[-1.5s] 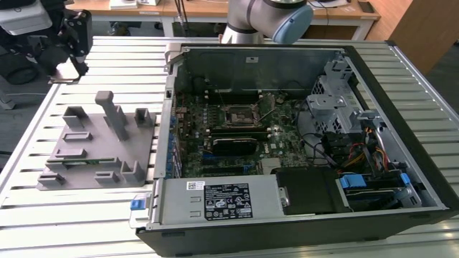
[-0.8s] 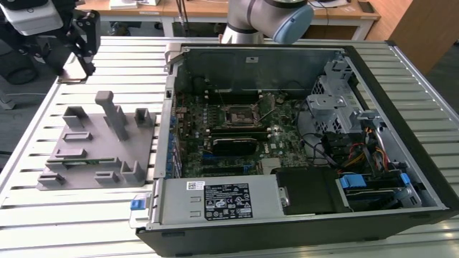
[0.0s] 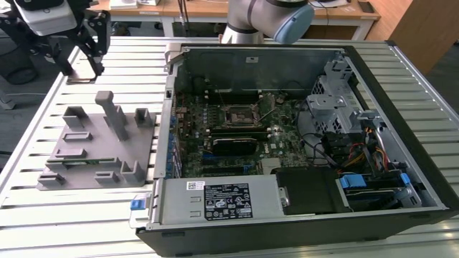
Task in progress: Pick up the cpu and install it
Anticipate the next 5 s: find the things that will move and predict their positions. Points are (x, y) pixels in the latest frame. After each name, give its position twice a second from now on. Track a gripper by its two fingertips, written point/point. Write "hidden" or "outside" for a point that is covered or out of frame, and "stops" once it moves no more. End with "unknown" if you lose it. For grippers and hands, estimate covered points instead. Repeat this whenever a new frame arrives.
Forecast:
square silver CPU chip: (83, 72) (88, 72) (94, 72) (99, 72) (104, 72) (108, 72) (111, 72) (115, 72) (119, 71) (124, 71) (129, 71)
gripper: (101, 76)/(75, 75) (107, 76)/(80, 75) (113, 76)/(87, 75) (118, 75)/(92, 75) (122, 75)/(96, 75) (125, 75)/(99, 75) (129, 75)/(102, 75) (132, 75)/(106, 75) (135, 75)/(109, 75) (140, 75)/(114, 75) (146, 74)/(120, 74)

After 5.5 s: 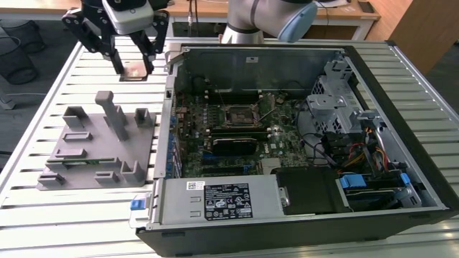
square silver CPU chip: (134, 71) (141, 70) (148, 70) (155, 70) (158, 70) (161, 70) (166, 70) (170, 70) (175, 70) (184, 70) (193, 70)
gripper: (151, 74)/(125, 74) (157, 74)/(132, 74) (164, 73)/(139, 73) (170, 73)/(146, 72) (173, 73)/(149, 72) (177, 73)/(152, 72) (180, 73)/(155, 72) (183, 73)/(159, 72) (189, 73)/(165, 72) (199, 73)/(175, 72) (206, 73)/(183, 72)

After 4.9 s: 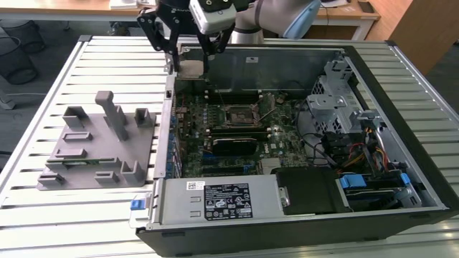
square silver CPU chip: (191, 70) (200, 70) (209, 70) (219, 70) (227, 70) (231, 70) stops
gripper: (205, 73)/(181, 72) (213, 73)/(189, 72) (222, 73)/(199, 72) (231, 73)/(208, 72) (239, 73)/(215, 72) (244, 73)/(220, 72) stops

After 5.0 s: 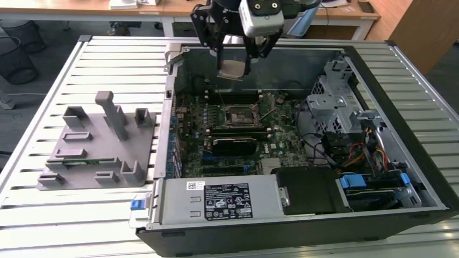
gripper: (245, 75)/(222, 71) (245, 76)/(223, 70) (245, 77)/(223, 70) (245, 78)/(224, 70) (245, 79)/(225, 70) (244, 80)/(225, 70) (244, 81)/(226, 70) (244, 81)/(226, 71) stops

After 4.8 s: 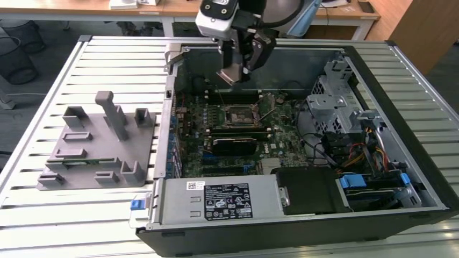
square silver CPU chip: (234, 75) (234, 76) (234, 77) (234, 78) (235, 80) (235, 81) (236, 81) (239, 83) (241, 84) (244, 85) (244, 86)
gripper: (243, 83)/(228, 71) (242, 86)/(229, 72) (241, 88)/(230, 74) (240, 90)/(231, 75) (239, 91)/(232, 77) (238, 93)/(233, 78) (241, 93)/(236, 78) (242, 95)/(238, 80) (243, 96)/(240, 81) (246, 96)/(243, 82) (247, 98)/(243, 84)

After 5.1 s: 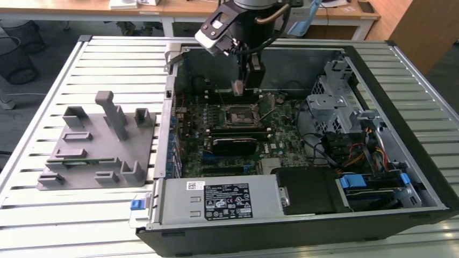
square silver CPU chip: (245, 87) (245, 89) (245, 92) (245, 94) (245, 95) (245, 97) (245, 98) (245, 100) stops
gripper: (247, 98)/(243, 84) (247, 101)/(244, 87) (247, 103)/(244, 89) (247, 105)/(244, 91) (247, 106)/(244, 93) (247, 107)/(244, 94) (247, 108)/(244, 95) (247, 110)/(244, 97) stops

